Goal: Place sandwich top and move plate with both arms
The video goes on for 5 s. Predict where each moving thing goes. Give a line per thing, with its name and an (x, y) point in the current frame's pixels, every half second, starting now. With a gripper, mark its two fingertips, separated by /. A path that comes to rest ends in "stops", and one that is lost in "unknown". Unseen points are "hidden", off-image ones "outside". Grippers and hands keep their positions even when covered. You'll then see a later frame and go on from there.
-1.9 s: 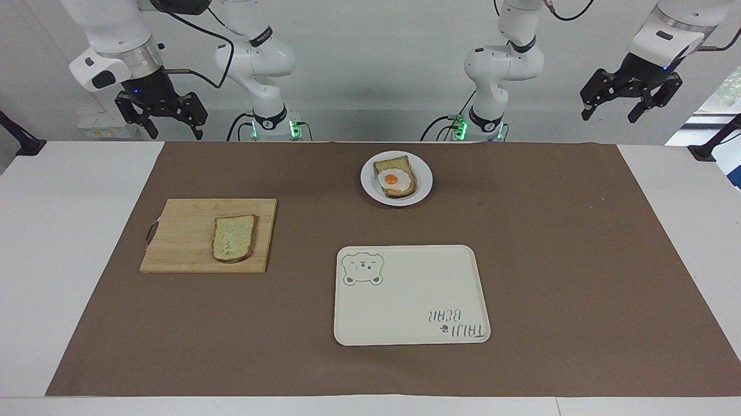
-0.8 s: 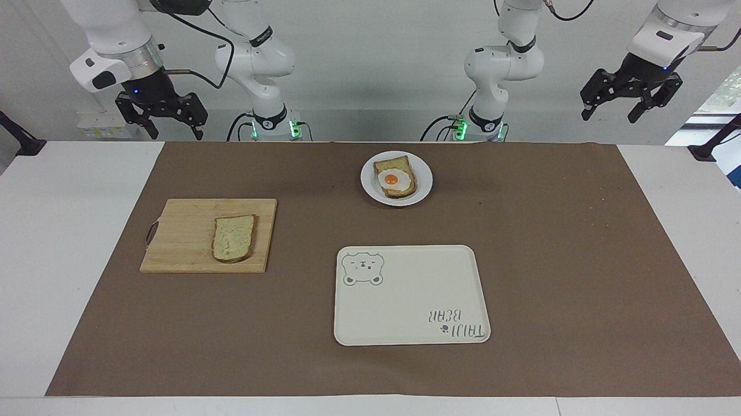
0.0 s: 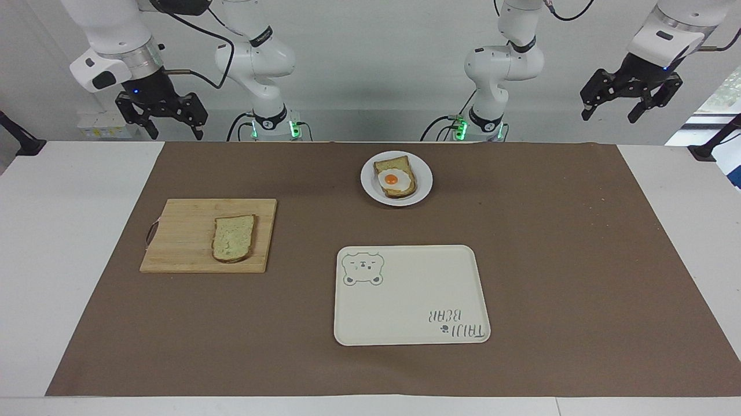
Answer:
left gripper: (154, 139)/(199, 139) (153, 140)/(198, 140) (151, 156)/(196, 157) (157, 197)/(201, 197) (170, 237)/(212, 234) (184, 252)/(222, 246) (190, 257)/(226, 250) (199, 260)/(228, 254) (212, 261)/(226, 255) (217, 261)/(222, 255) (212, 247)/(216, 240)

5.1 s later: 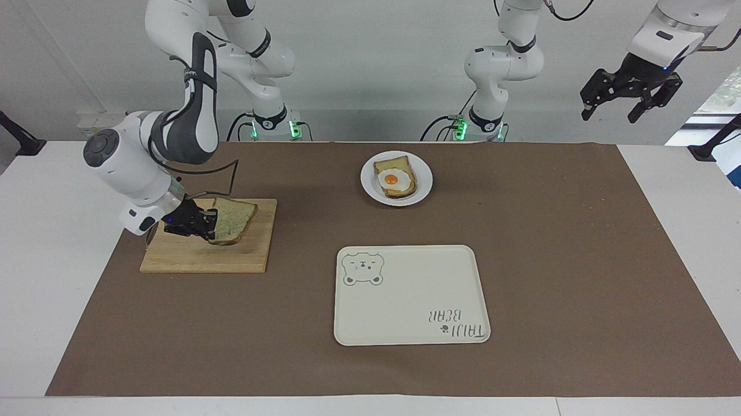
plain bread slice: (232, 222) (232, 202) (239, 180) (265, 174) (314, 165) (360, 168) (399, 170) (410, 173) (403, 177) stops
left gripper: (210, 240)/(214, 235) (210, 220)/(214, 214) (219, 201)/(225, 195) (251, 194)/(256, 188) (303, 187)/(309, 181) (351, 185)/(357, 179) (390, 188)/(395, 182) (403, 190)/(407, 184) (395, 194)/(399, 187) (390, 195)/(397, 187) (379, 198)/(394, 188)

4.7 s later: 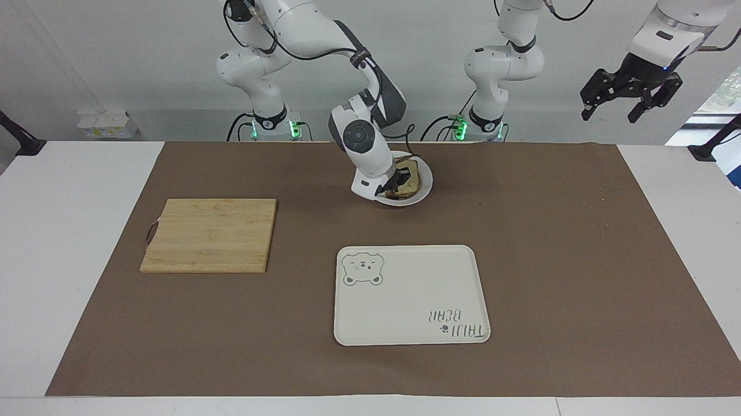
left gripper: (389, 196)/(397, 187) (370, 199)/(392, 188) (349, 202)/(384, 188) (294, 199)/(331, 191) (234, 200)/(273, 199) (188, 186)/(232, 189) (161, 155)/(207, 157) (148, 140)/(195, 142) (148, 140)/(194, 142) (156, 140)/(202, 141) (158, 140)/(204, 140)
right gripper: (585, 119)/(631, 121) (585, 119)/(631, 121) (585, 119)/(631, 121) (585, 119)/(631, 121) (585, 119)/(631, 121) (584, 119)/(630, 121) (579, 118)/(625, 123) (567, 118)/(613, 125) (527, 133)/(566, 146) (485, 146)/(515, 164) (457, 160)/(479, 177)

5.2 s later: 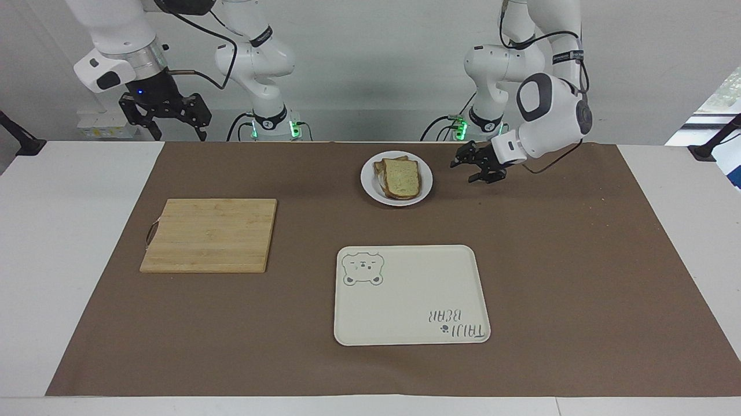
plain bread slice: (402, 178) (402, 178) (402, 178) (402, 178) (398, 176) (395, 176) (414, 189) (425, 231) (431, 265) (416, 284) (421, 290)
white round plate: (396, 178) (396, 178) (396, 178) (396, 178) (394, 177) (391, 177) (409, 190) (421, 233) (427, 267) (413, 285) (413, 291)
bread slice with fried egg: (395, 177) (395, 177) (395, 177) (395, 177) (393, 177) (391, 177) (407, 188) (417, 230) (424, 264) (410, 281) (412, 287)
right gripper: (450, 165)/(469, 181) (424, 170)/(437, 184) (424, 172)/(432, 179) (421, 171)/(426, 174) (420, 170)/(424, 173) (418, 169)/(421, 172) (438, 176)/(440, 180) (450, 213)/(452, 217) (455, 244)/(458, 249) (442, 264)/(445, 267) (440, 261)/(458, 273)

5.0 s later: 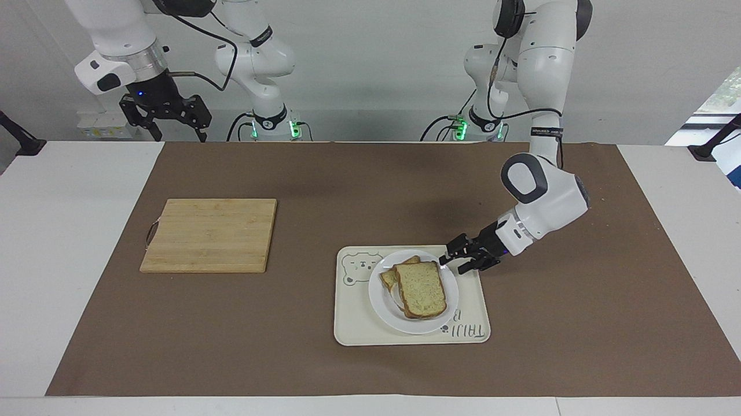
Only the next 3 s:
right gripper: (440, 261)/(459, 273) (485, 237)/(518, 253) (551, 183)/(593, 199) (586, 144)/(633, 158) (596, 126)/(645, 139) stops

